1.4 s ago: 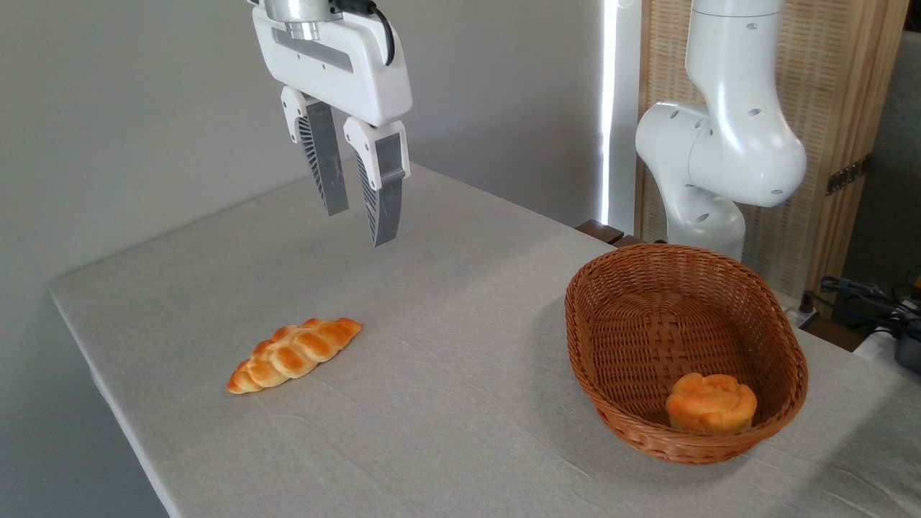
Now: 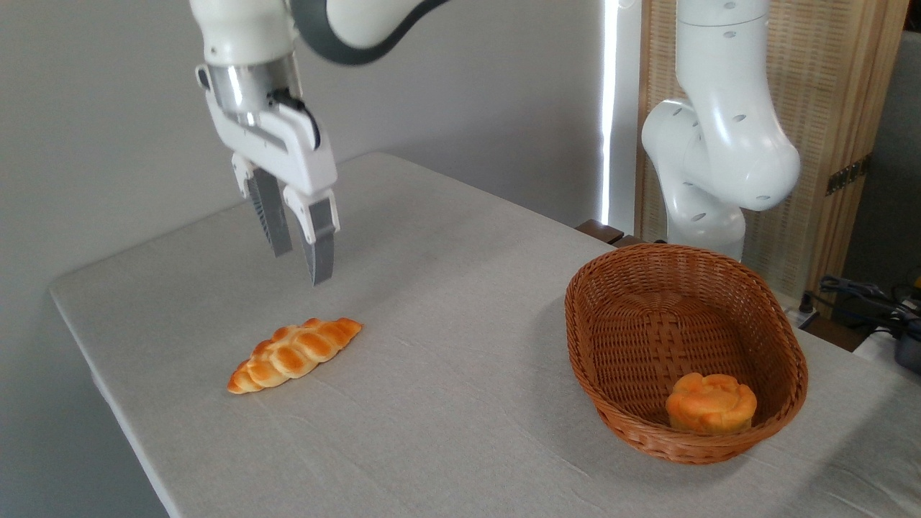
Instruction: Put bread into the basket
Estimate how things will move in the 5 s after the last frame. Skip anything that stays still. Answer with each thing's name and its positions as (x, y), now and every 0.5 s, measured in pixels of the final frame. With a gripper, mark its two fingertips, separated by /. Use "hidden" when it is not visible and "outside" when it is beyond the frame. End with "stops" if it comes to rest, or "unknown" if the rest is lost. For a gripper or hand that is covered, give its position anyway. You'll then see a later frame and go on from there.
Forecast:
braided bread loaf: (294, 354) (294, 354) (294, 354) (294, 354) (292, 354) (380, 276) (565, 222) (655, 246) (661, 288) (653, 319) (648, 329)
white gripper with gray fingers: (282, 252)/(322, 281) (281, 317)/(319, 347) (276, 321)/(312, 353) (276, 329)/(309, 360) (281, 338)/(301, 354) (371, 260)/(386, 272) (552, 207)/(567, 218) (642, 234)/(658, 246) (652, 265)/(683, 290) (644, 275)/(686, 312) (556, 224)/(597, 265)

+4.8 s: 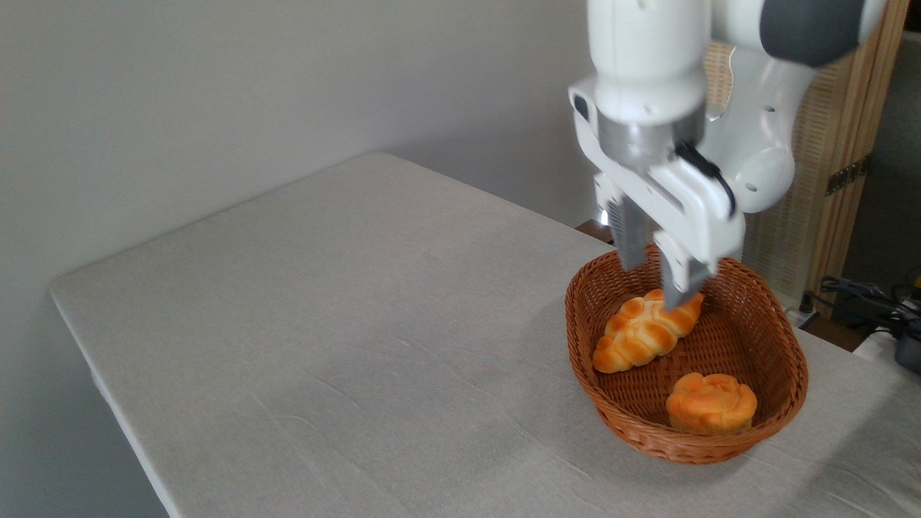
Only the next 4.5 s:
white gripper with gray fingers: (633, 266)/(678, 305) (444, 183)/(484, 222) (366, 199)/(401, 234) (351, 206)/(391, 241) (344, 208)/(389, 242) (342, 214)/(384, 245) (345, 222)/(393, 253) (347, 228)/(400, 260) stops

